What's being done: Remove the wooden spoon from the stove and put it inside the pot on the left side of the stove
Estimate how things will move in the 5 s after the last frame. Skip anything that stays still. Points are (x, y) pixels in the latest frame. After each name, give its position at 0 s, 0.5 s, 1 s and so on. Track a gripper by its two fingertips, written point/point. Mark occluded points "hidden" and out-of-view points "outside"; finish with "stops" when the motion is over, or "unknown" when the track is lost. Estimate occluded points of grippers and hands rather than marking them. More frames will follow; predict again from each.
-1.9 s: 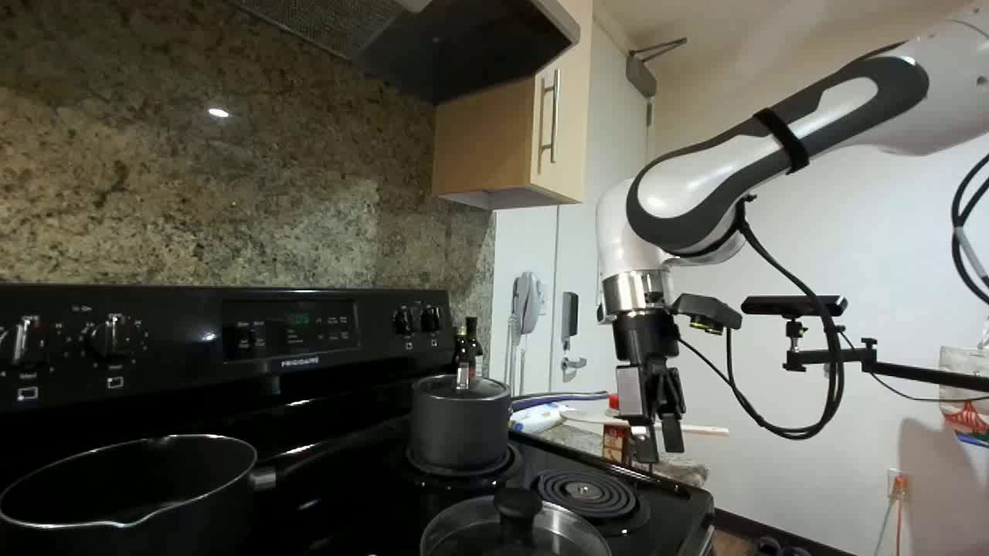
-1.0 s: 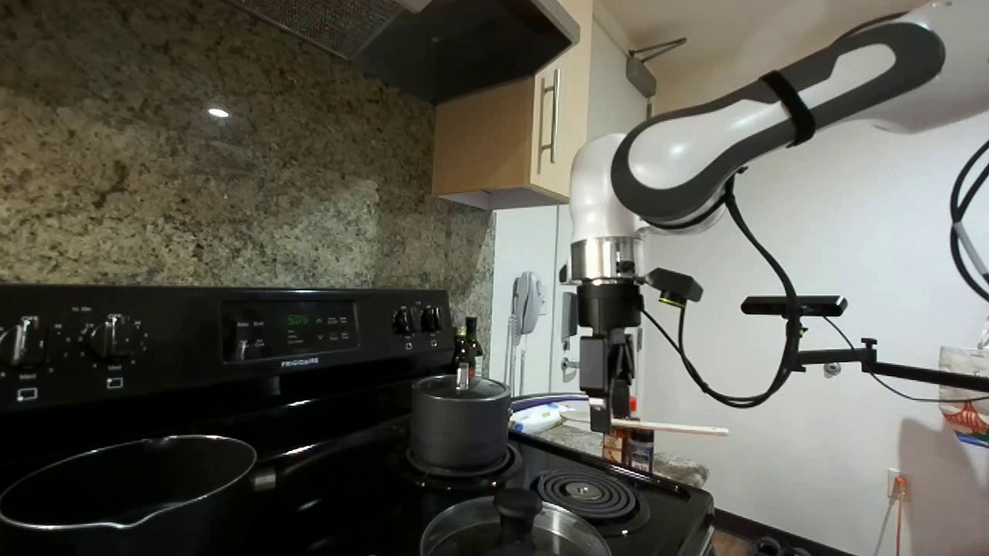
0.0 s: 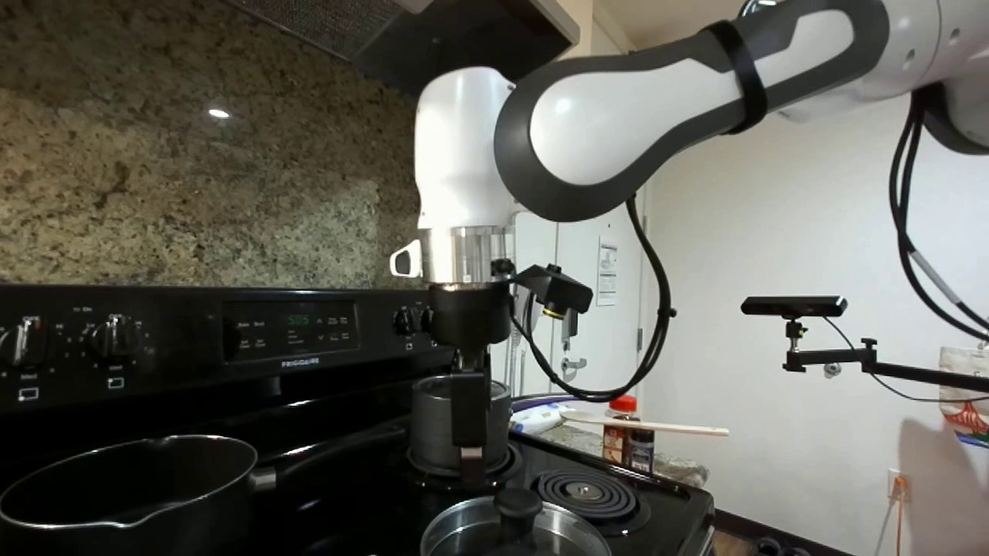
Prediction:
slotted wooden spoon: hidden hidden hidden hidden hidden hidden hidden hidden (247, 476) (275, 443) (303, 410)
black saucepan with pouring spouts: (145, 496) (145, 496) (145, 496) (145, 496) (145, 496) (145, 496) (145, 496) (173, 491) (204, 486) stops
gripper: (478, 431)/(474, 478) (415, 420)/(416, 470) (338, 470)/(353, 521) (318, 515)/outside (361, 519)/outside outside outside (346, 554)/outside (387, 461)/(391, 472) (415, 427)/(419, 437) (435, 409)/(438, 419)

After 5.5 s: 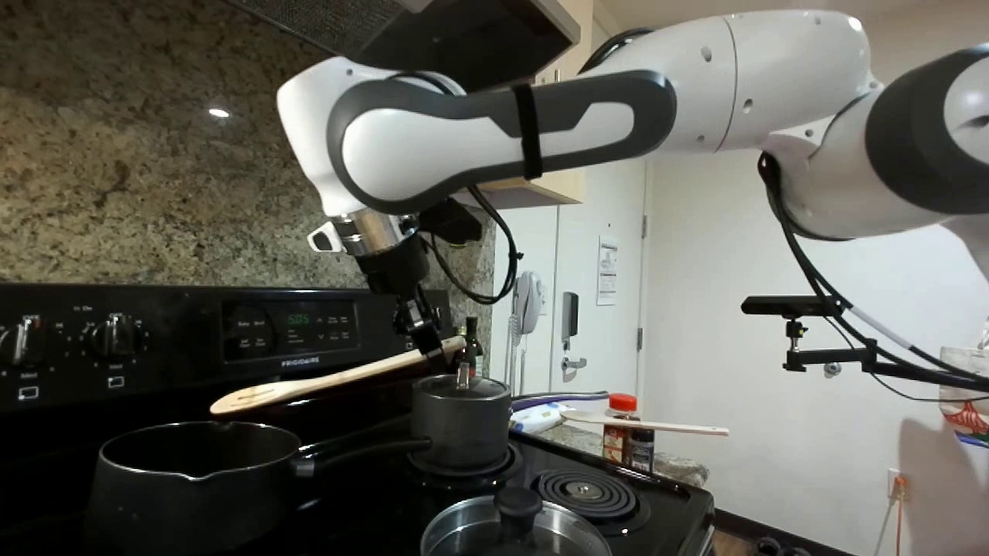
slotted wooden spoon: (329, 380) (310, 386) (287, 396) (258, 415) (249, 422) (256, 434) (267, 457) (246, 463) stops
gripper: (437, 353)/(440, 364) (420, 353)/(424, 366) (401, 354)/(404, 368) (366, 374)/(369, 391) (359, 370)/(364, 386) (352, 368)/(361, 380) (356, 367)/(371, 377) (342, 370)/(377, 393) (319, 395)/(355, 425) (355, 375)/(376, 398) (375, 374)/(384, 399)

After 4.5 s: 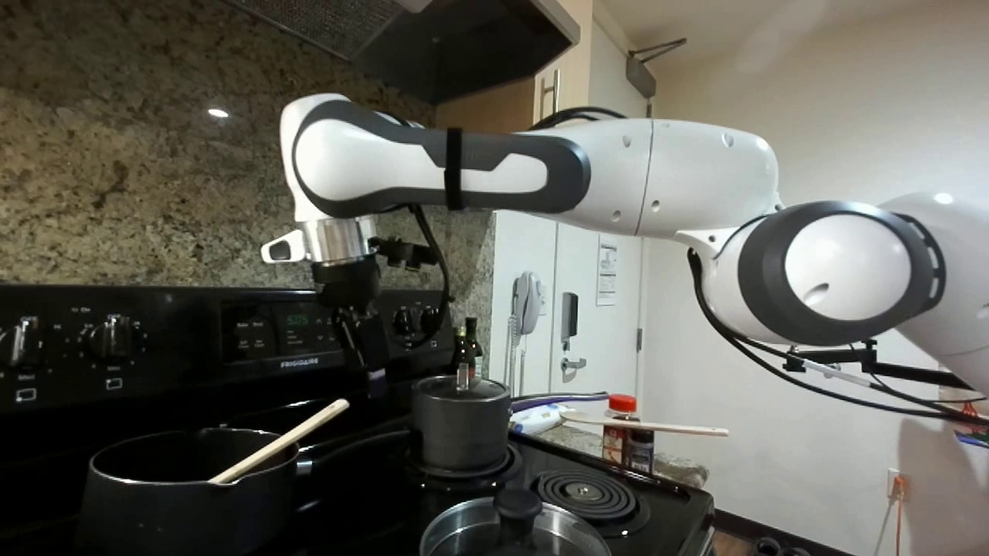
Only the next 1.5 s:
gripper: (358, 373)/(378, 395) (378, 373)/(385, 399) (419, 383)/(407, 408) (400, 408)/(366, 426)

